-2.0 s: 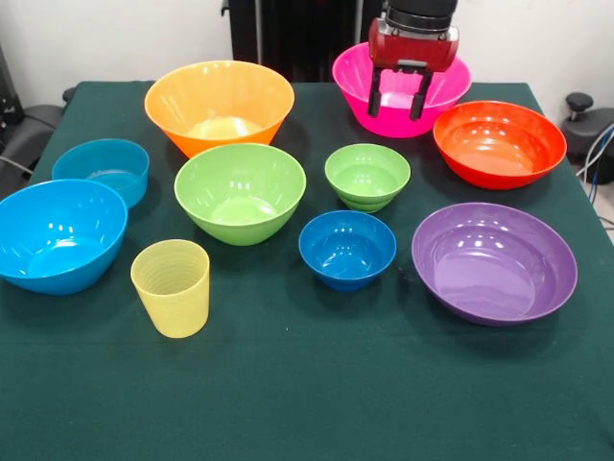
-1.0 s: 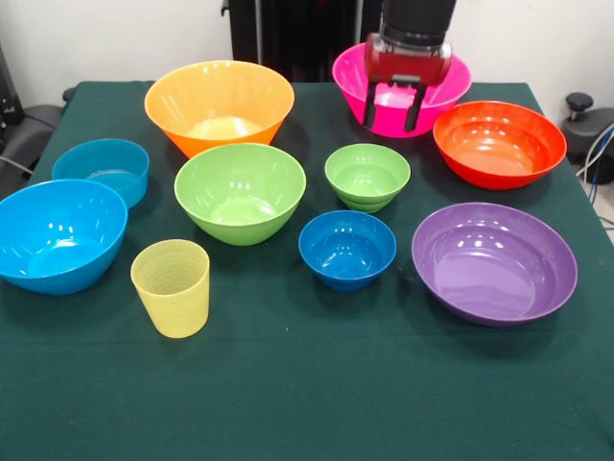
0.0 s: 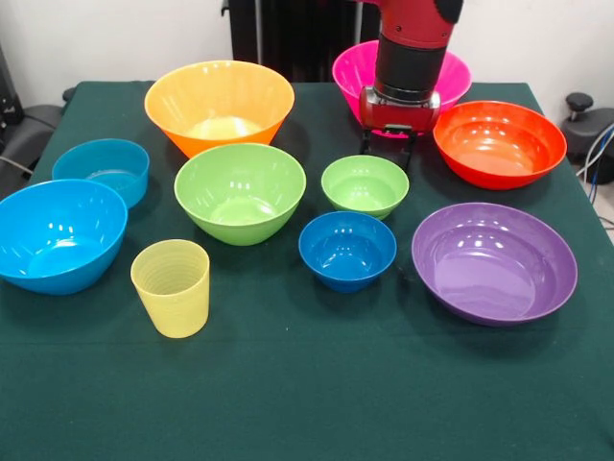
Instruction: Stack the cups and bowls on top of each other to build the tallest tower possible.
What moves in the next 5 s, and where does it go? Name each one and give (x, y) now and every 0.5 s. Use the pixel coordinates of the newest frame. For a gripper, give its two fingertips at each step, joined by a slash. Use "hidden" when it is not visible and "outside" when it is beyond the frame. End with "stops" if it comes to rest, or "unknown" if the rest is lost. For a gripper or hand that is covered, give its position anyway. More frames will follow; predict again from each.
gripper: (400, 170)/(371, 168) (403, 166)/(373, 164) (410, 154)/(379, 152) (417, 156)/(386, 154) (418, 154)/(386, 152) (420, 155)/(387, 153) (424, 176)/(389, 174) (417, 180)/(382, 177) (420, 196)/(382, 193) (405, 218)/(364, 215) (405, 227)/(364, 223)

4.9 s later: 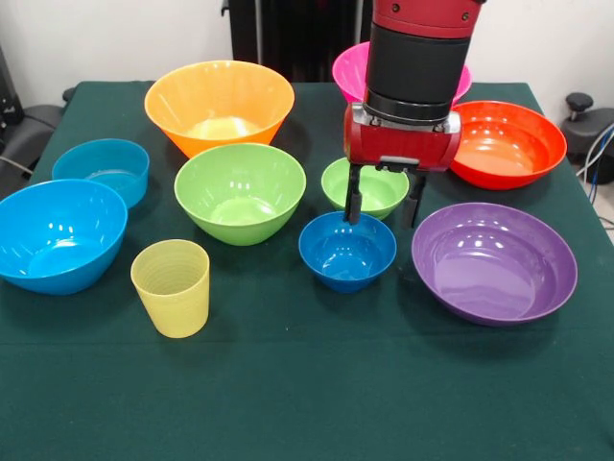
gripper: (405, 227)/(364, 223) (412, 231)/(370, 228) (417, 233)/(375, 229) (413, 237)/(372, 234) (409, 244)/(369, 242) (408, 247)/(368, 245) (411, 250)/(370, 248) (415, 251)/(374, 249) (416, 254)/(375, 252) (413, 256)/(374, 255) (405, 258)/(365, 256)

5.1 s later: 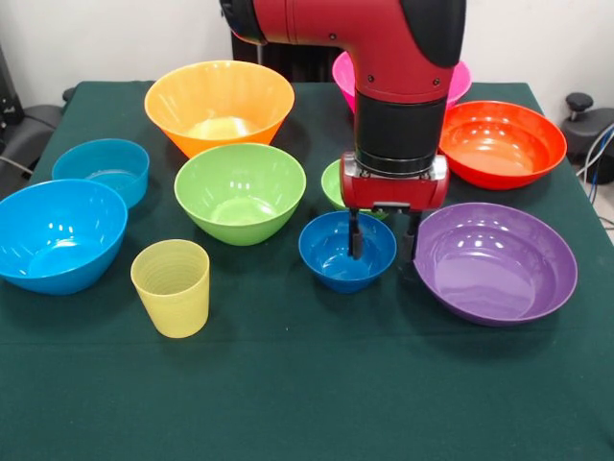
wide purple bowl: (494, 264) (499, 264) (510, 263) (512, 266) (520, 273) stops
gripper: (405, 258)/(365, 256) (411, 264)/(373, 262) (418, 263)/(381, 262) (417, 261)/(380, 259) (407, 259)/(370, 257) (398, 259)/(360, 256) (395, 258)/(358, 256) (394, 260)/(357, 257) (395, 258)/(357, 255) (383, 249)/(342, 245) (335, 263)/(291, 258)

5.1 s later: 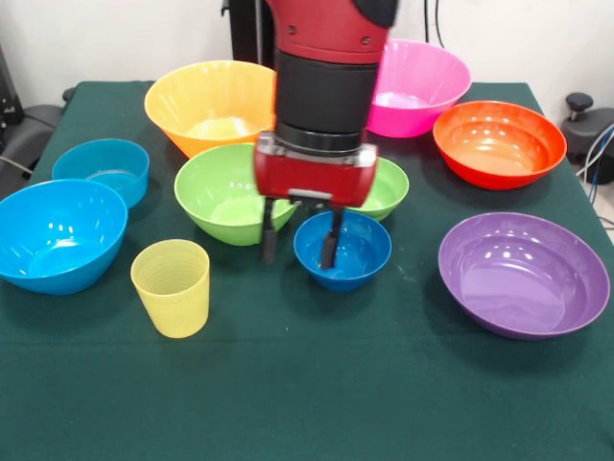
yellow cup: (172, 287) (172, 287) (172, 287) (172, 287) (172, 287) (172, 287) (173, 290) (184, 292) (192, 289) (181, 293) (185, 298)
gripper: (321, 267)/(276, 261) (267, 280)/(220, 273) (266, 278)/(220, 272) (260, 282)/(214, 277) (226, 282)/(181, 277) (213, 286)/(168, 281) (239, 296)/(197, 294) (254, 293)/(214, 292) (251, 289)/(213, 289) (240, 297)/(201, 296) (230, 296)/(190, 294)

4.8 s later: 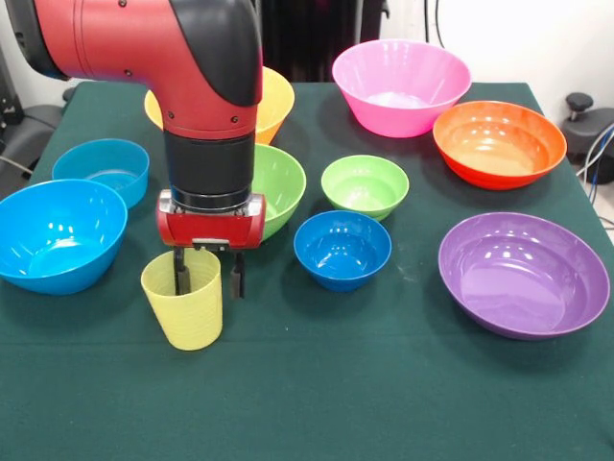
yellow cup: (184, 298) (186, 299) (165, 287) (191, 248) (213, 202) (213, 166) (216, 146) (228, 164) (239, 178) stops
gripper: (231, 296)/(191, 294) (215, 295)/(204, 295) (204, 292)/(204, 292) (229, 265)/(229, 265) (254, 203)/(254, 203) (248, 169)/(248, 169) (249, 146)/(249, 146) (256, 163)/(256, 163) (269, 181)/(269, 181) (262, 179)/(259, 179) (270, 178)/(239, 175)

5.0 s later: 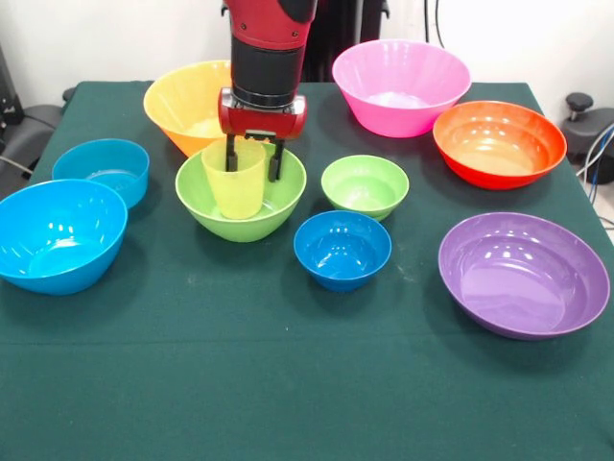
small blue bowl: (342, 251) (342, 251) (342, 251) (342, 251) (342, 251) (342, 251) (342, 251) (342, 251) (360, 243) (370, 246) (368, 247)
gripper: (271, 179)/(240, 176) (267, 175)/(236, 172) (265, 168)/(232, 163) (286, 158)/(251, 153) (325, 154)/(290, 149) (380, 166)/(344, 161) (378, 209)/(342, 205) (364, 240)/(329, 235) (380, 251)/(346, 248) (394, 253)/(360, 250) (405, 250)/(371, 247)

